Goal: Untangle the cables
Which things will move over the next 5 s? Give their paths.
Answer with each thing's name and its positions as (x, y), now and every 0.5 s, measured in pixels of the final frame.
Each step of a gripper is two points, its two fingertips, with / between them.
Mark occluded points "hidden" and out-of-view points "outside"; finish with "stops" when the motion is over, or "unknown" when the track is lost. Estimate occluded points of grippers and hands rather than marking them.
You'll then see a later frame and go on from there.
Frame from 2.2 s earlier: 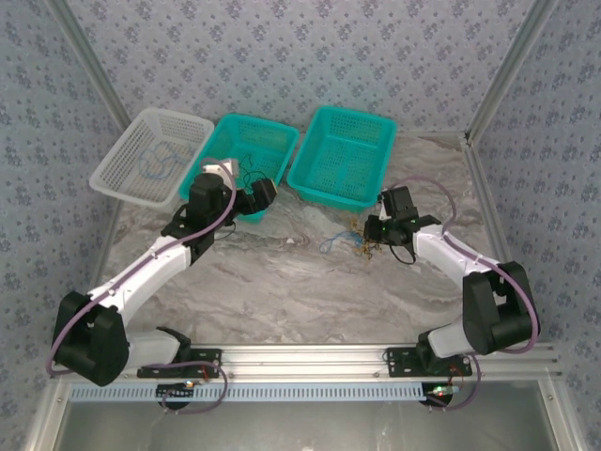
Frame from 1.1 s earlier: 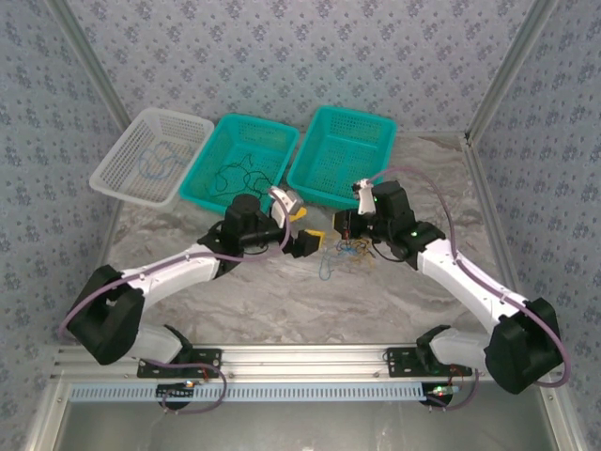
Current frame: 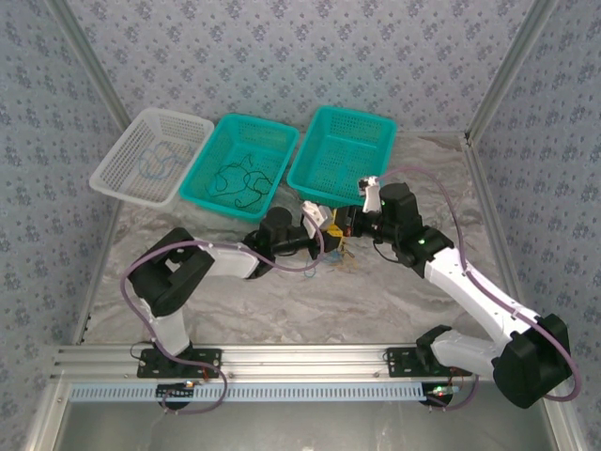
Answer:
yellow cable: (340, 243) (337, 233) (352, 198) (352, 184) (349, 166) (344, 145) (355, 174) stops
robot's left gripper: (341, 226)/(345, 234) (341, 238)/(344, 241) (338, 245)/(342, 249) (334, 246)/(340, 252) (320, 232)/(337, 247) (304, 228)/(325, 243) (298, 226)/(321, 240) (295, 223)/(319, 233) (285, 221)/(311, 223) (281, 237)/(308, 232) (287, 243)/(315, 237)
robot's right gripper: (333, 214)/(333, 214) (341, 200)/(341, 200) (351, 169)/(351, 169) (365, 153)/(365, 153) (365, 147)/(366, 147) (362, 118)/(362, 118) (349, 133)/(376, 142) (361, 162)/(392, 171) (374, 203)/(405, 213) (357, 243)/(385, 250) (342, 253)/(365, 257)

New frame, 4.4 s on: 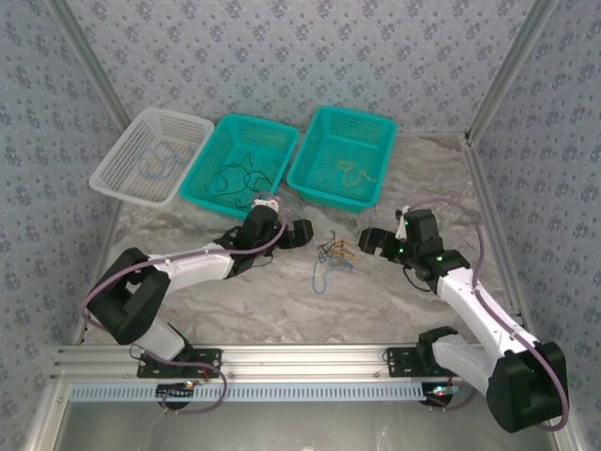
blue cable: (330, 272) (330, 272) (330, 272) (330, 272) (329, 271) (329, 271) (328, 271) (324, 270) (319, 269) (320, 265) (319, 262)
yellow cable: (343, 252) (343, 252) (343, 252) (343, 252) (342, 252) (341, 251) (338, 251) (333, 249) (327, 243) (327, 240) (327, 237)
robot's left gripper: (282, 231)/(309, 227) (286, 243)/(314, 238) (286, 247)/(314, 240) (294, 240)/(321, 234) (294, 241)/(321, 235) (297, 239)/(323, 235) (297, 233)/(322, 236) (293, 230)/(316, 241) (311, 229)/(324, 246) (309, 241)/(319, 256) (312, 251)/(319, 264)
robot's right gripper: (363, 238)/(391, 247) (344, 254)/(369, 259) (340, 246)/(354, 246) (337, 239)/(348, 236) (339, 245)/(347, 243) (341, 243)/(342, 243) (338, 240)/(338, 240) (335, 236)/(336, 236) (330, 231)/(331, 231) (330, 225)/(330, 225) (330, 225)/(331, 224)

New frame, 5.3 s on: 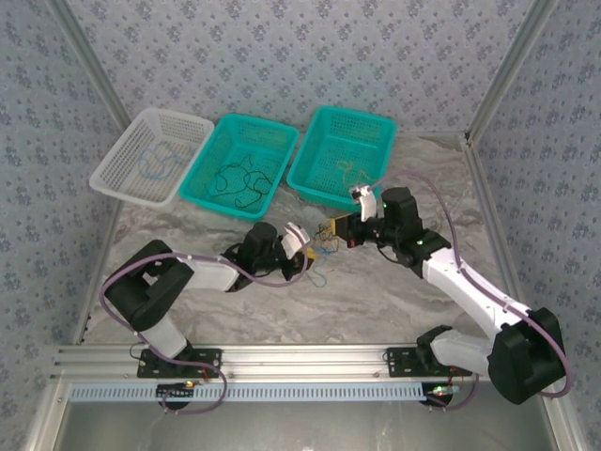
blue cable: (318, 262) (308, 252) (301, 234) (284, 229) (263, 232) (236, 222) (206, 208) (187, 181) (172, 152) (156, 123) (166, 163)
yellow cable: (328, 237) (334, 239) (346, 240) (350, 244) (357, 251) stops
black cable: (325, 239) (336, 243) (347, 246) stops
robot's left gripper: (313, 253)/(315, 257) (299, 243)/(299, 243) (282, 220)/(282, 220) (253, 205)/(253, 205) (222, 204)/(222, 204) (200, 197)/(200, 197) (186, 160)/(186, 160) (146, 105)/(146, 105) (116, 77)/(116, 77) (103, 52)/(103, 52) (106, 101)/(136, 82)
robot's right gripper: (332, 223)/(332, 223) (350, 223)/(350, 223) (371, 232)/(371, 232) (382, 239)/(382, 239) (388, 241)/(389, 241) (386, 240)/(390, 242) (378, 234)/(391, 239) (375, 232)/(394, 240) stops

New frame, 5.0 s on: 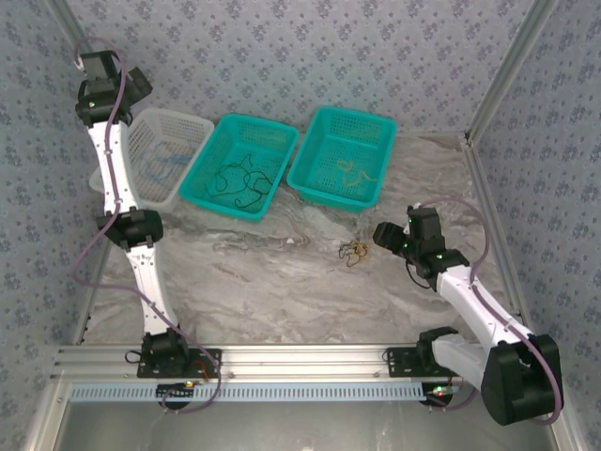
yellow cable: (357, 253) (357, 253) (357, 253) (357, 253) (357, 253) (357, 253) (357, 253) (357, 253) (357, 253) (350, 250) (337, 244)
black cable: (350, 250) (350, 250) (350, 250) (350, 250) (350, 250) (350, 250) (350, 250) (350, 250) (350, 250) (344, 249) (334, 248)
robot's left gripper: (106, 101)/(136, 82) (82, 103)/(111, 80) (109, 137)/(135, 113) (157, 178)/(182, 157) (218, 195)/(245, 184) (266, 212)/(292, 211) (288, 216)/(312, 221) (293, 219)/(316, 224) (290, 222)/(314, 225) (294, 221)/(317, 227) (312, 229)/(324, 241)
robot's right gripper: (379, 231)/(398, 240) (378, 232)/(398, 241) (373, 231)/(393, 239) (371, 231)/(389, 238) (372, 231)/(391, 240) (371, 237)/(389, 247) (365, 242)/(386, 249) (351, 238)/(370, 236) (357, 242)/(362, 242) (354, 236)/(355, 236) (342, 230)/(343, 230)

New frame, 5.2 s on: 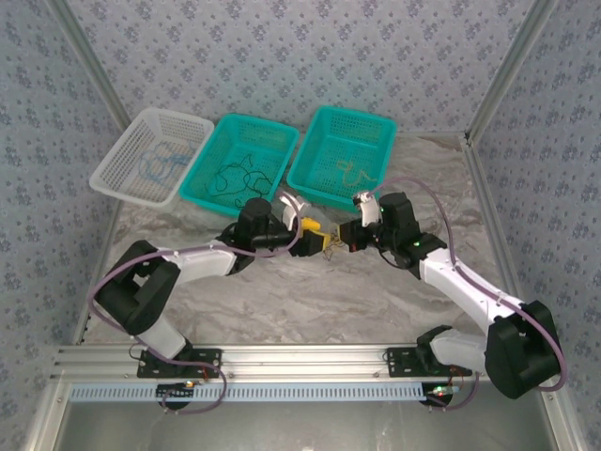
yellow cable: (332, 242) (331, 241) (331, 226) (330, 213) (327, 206) (325, 202) (322, 197) (297, 201) (277, 207) (257, 219) (162, 238)
black cable: (330, 247) (326, 247) (320, 236) (315, 228) (312, 224) (311, 221) (309, 218) (322, 219) (338, 224) (359, 241) (412, 257)
robot's left gripper: (320, 227)/(329, 238) (326, 230)/(333, 235) (328, 225)/(328, 225) (322, 208)/(322, 208) (319, 202)/(319, 202) (318, 197)/(318, 197) (314, 193)/(314, 193) (282, 190)/(282, 190) (230, 193)/(230, 193) (188, 209)/(188, 209) (134, 235)/(134, 235)
robot's right gripper: (338, 229)/(338, 229) (334, 228)/(334, 228) (336, 228)/(347, 226) (350, 238)/(367, 243) (324, 235)/(336, 242) (308, 221)/(315, 226) (311, 222)/(311, 222) (347, 227)/(348, 228) (405, 234)/(405, 235) (447, 257)/(447, 257) (469, 275)/(469, 276)

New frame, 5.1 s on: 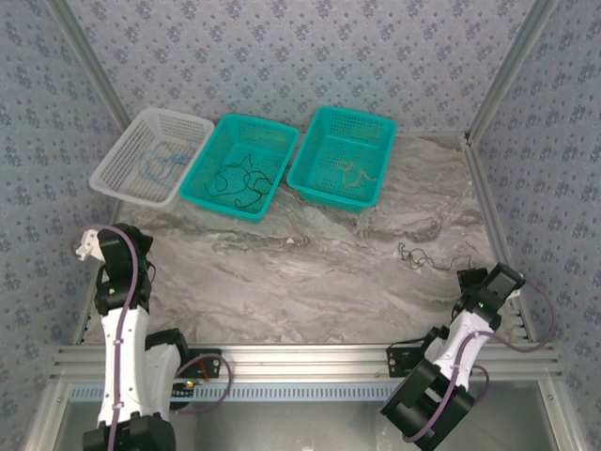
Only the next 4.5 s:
yellow cable: (141, 242) (206, 205) (270, 176) (324, 164) (344, 174) (341, 175) stops
black cable: (424, 259) (412, 253) (396, 248) (384, 244) (376, 242) (365, 244) (357, 244) (350, 244) (344, 244) (341, 243)
robot's left gripper: (130, 238)/(130, 238) (202, 200)/(202, 200) (279, 160)/(279, 160) (326, 122)/(329, 123) (324, 166)/(343, 178) (353, 199)/(357, 227) (352, 213)/(352, 213) (331, 230)/(331, 230) (329, 229)/(329, 229) (326, 228)/(326, 228)
robot's right gripper: (470, 275)/(471, 276) (420, 240)/(420, 240) (386, 234)/(386, 234) (370, 232)/(371, 232) (369, 222)/(370, 222) (360, 214)/(360, 214) (354, 211)/(368, 212) (369, 249)/(379, 252) (366, 254)/(372, 255) (368, 255)/(370, 256)

